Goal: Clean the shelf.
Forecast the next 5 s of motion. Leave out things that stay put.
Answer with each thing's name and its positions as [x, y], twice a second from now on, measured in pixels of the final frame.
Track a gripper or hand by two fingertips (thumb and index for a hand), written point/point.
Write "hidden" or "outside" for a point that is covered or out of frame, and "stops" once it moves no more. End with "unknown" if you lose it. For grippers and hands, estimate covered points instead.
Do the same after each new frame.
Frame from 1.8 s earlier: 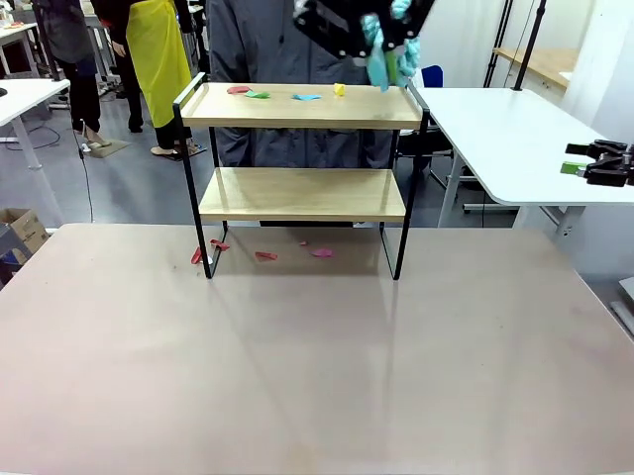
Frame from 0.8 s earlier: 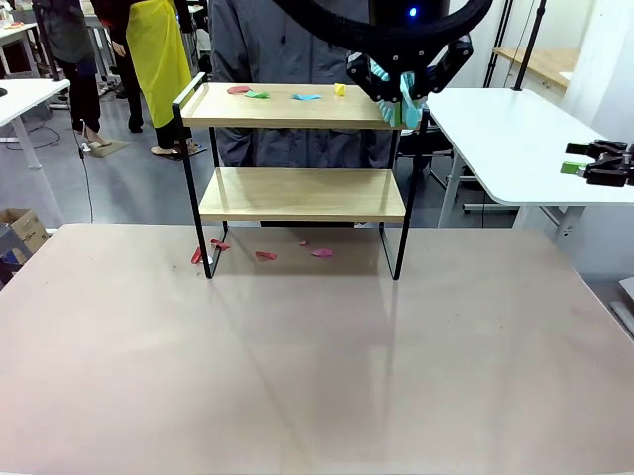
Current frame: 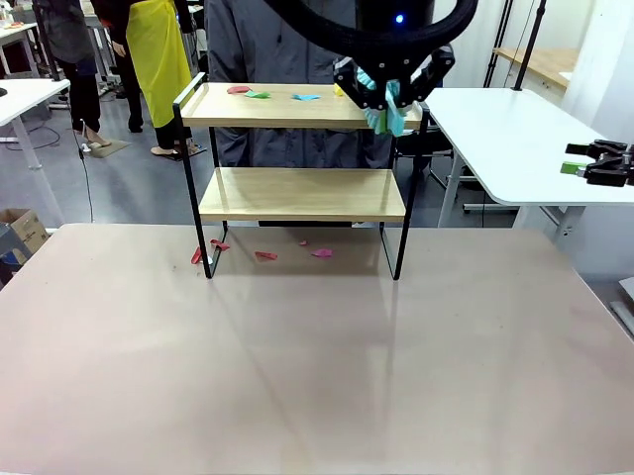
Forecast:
turquoise microfiber duster: [383, 96] [294, 94] [204, 91] [204, 70] [203, 50] [214, 55] [232, 77] [231, 172] [210, 244] [204, 265] [202, 273]
red paper scrap: [239, 90] hidden hidden hidden [197, 233] [197, 233] [197, 233] [197, 233] hidden hidden hidden
green paper scrap: [258, 95] hidden hidden hidden [194, 286] [194, 286] [194, 286] [194, 286] hidden hidden hidden
blue paper scrap: [306, 97] hidden hidden hidden [124, 246] stops
yellow paper scrap: [339, 89] hidden hidden hidden [230, 239] [230, 239] [230, 239] [230, 239] hidden hidden [230, 239]
robot's left gripper: [396, 125]/[387, 126] [314, 118]/[305, 118] [214, 121]/[205, 120] [181, 65]/[170, 62] [178, 84]/[168, 81] [196, 52]/[187, 52] [147, 102]/[143, 101] [122, 166]/[121, 162] [100, 218]/[102, 212] [91, 251]/[93, 245] [90, 244]/[92, 238]

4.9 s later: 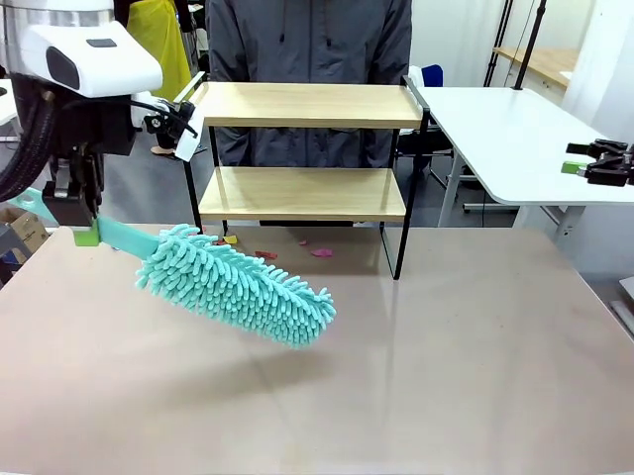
turquoise microfiber duster: [202, 273] [202, 273] [202, 273] [202, 273] [202, 273] [202, 273] [232, 269] [283, 262] [312, 271] [326, 278] [348, 276]
human hand: outside outside [319, 188]/[317, 206] [313, 213]/[319, 233] [313, 216]/[318, 238] [313, 216]/[318, 238] [316, 206]/[318, 227] [320, 189]/[319, 208] outside outside outside
robot's left gripper: [90, 244]/[92, 238] [90, 244]/[92, 238] [90, 244]/[92, 238] [90, 244]/[92, 238] [90, 244]/[92, 238] [90, 244]/[92, 238] [103, 252]/[105, 247] [206, 273]/[201, 268] [275, 302]/[266, 298] [280, 303]/[272, 299] [333, 315]/[324, 313]

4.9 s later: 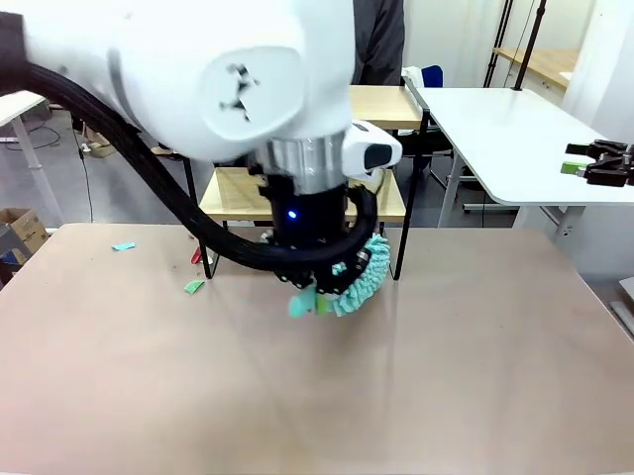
turquoise microfiber duster: [347, 276] [355, 277] [359, 272] [368, 274] [356, 275] [331, 275] [305, 275] [288, 270] [272, 264] [257, 258] [269, 260]
red paper scrap: [196, 255] [196, 255] [196, 255] [196, 255] [196, 255] [196, 255] [196, 255] [192, 255] [186, 255] [180, 254] hidden
white paper scrap: [207, 260] [207, 260] [207, 260] [207, 260] [207, 260] [207, 260] [207, 260] [202, 261] [196, 261] [190, 262] hidden
robot's left gripper: [322, 309]/[313, 306] [353, 319]/[344, 317] [364, 318]/[356, 316] [382, 323]/[375, 322] [383, 336]/[375, 335] [370, 329]/[363, 328] [322, 328]/[315, 328] [248, 327]/[240, 327] [231, 320]/[224, 319] [243, 311]/[236, 310] [263, 301]/[256, 299]

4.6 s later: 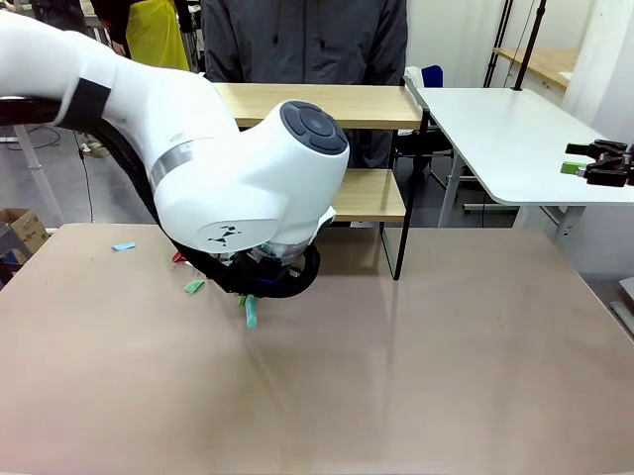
turquoise microfiber duster: [254, 257] [273, 261] [292, 268] [274, 288] [233, 292] [226, 290] [220, 289] [225, 283] [233, 272] [283, 264] [301, 290]
robot's left gripper: [250, 305]/[243, 304] [263, 302]/[256, 299] [256, 309]/[249, 307] [191, 324]/[187, 320] [109, 293]/[109, 286] [109, 283]/[109, 276] [107, 280]/[108, 274] [107, 280]/[108, 274] [119, 273]/[119, 266] [170, 279]/[170, 272] [182, 306]/[183, 299]
robot's right gripper: [567, 150]/[563, 166] [567, 150]/[563, 166] [567, 150]/[563, 166] [567, 150]/[563, 166] [567, 150]/[563, 166] [567, 150]/[563, 166] [567, 150]/[563, 166] [567, 150]/[563, 166] [561, 124]/[563, 141] [527, 120]/[550, 127] [484, 173]/[507, 184]

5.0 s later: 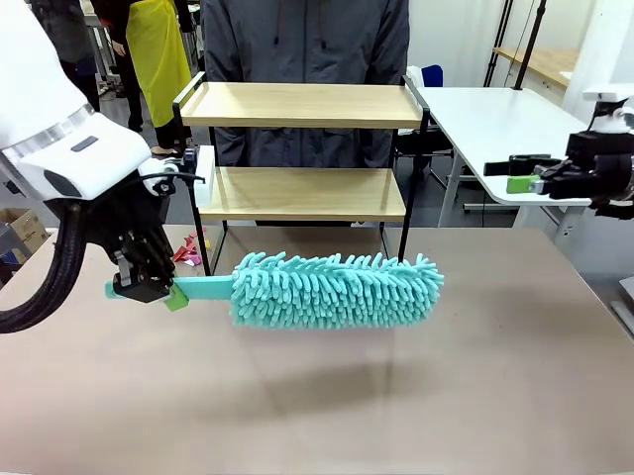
turquoise microfiber duster: [301, 290] [301, 292] [316, 282] [322, 281] stops
robot's left gripper: [182, 306]/[183, 299] [181, 306]/[182, 300] [198, 298]/[199, 292] [209, 300]/[210, 293] [208, 299]/[209, 292] [208, 299]/[209, 292] [208, 299]/[209, 292] [207, 298]/[208, 291] [207, 298]/[208, 291] [207, 298]/[208, 291] [199, 312]/[207, 267]
robot's right gripper: [484, 173]/[507, 184] [483, 177]/[505, 189] [464, 228]/[486, 259] [456, 246]/[474, 278] [444, 258]/[461, 287] [424, 264]/[442, 293] [396, 273]/[416, 304] [390, 278]/[403, 299] [389, 278]/[401, 296] [391, 281]/[395, 287] [391, 282]/[395, 287]

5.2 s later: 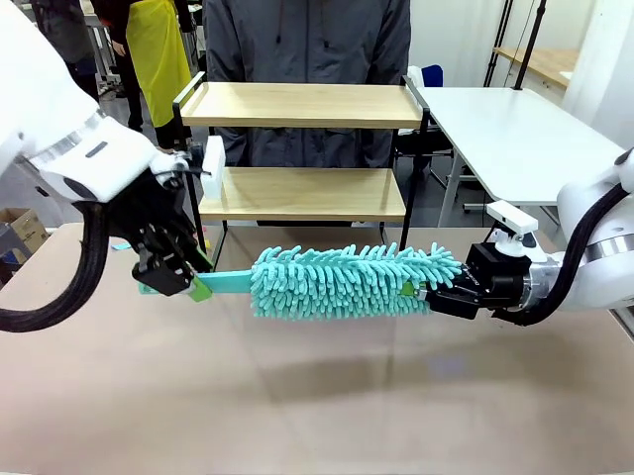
turquoise microfiber duster: [323, 283] [323, 283] [323, 283] [339, 191] [355, 99] [464, 19] [550, 7] [573, 44] [570, 90] [563, 135] [560, 162]
robot's left gripper: [205, 295]/[208, 269] [154, 234]/[156, 191] [72, 226]/[85, 184] stops
robot's right gripper: [391, 282]/[395, 288] [391, 282]/[395, 288] [391, 282]/[395, 288] [395, 260]/[399, 267] [426, 129]/[429, 136] [509, 15]/[505, 20] outside/[603, 3] [628, 55]/[619, 57] [600, 144]/[593, 144] [579, 176]/[573, 176] [583, 177]/[577, 177]

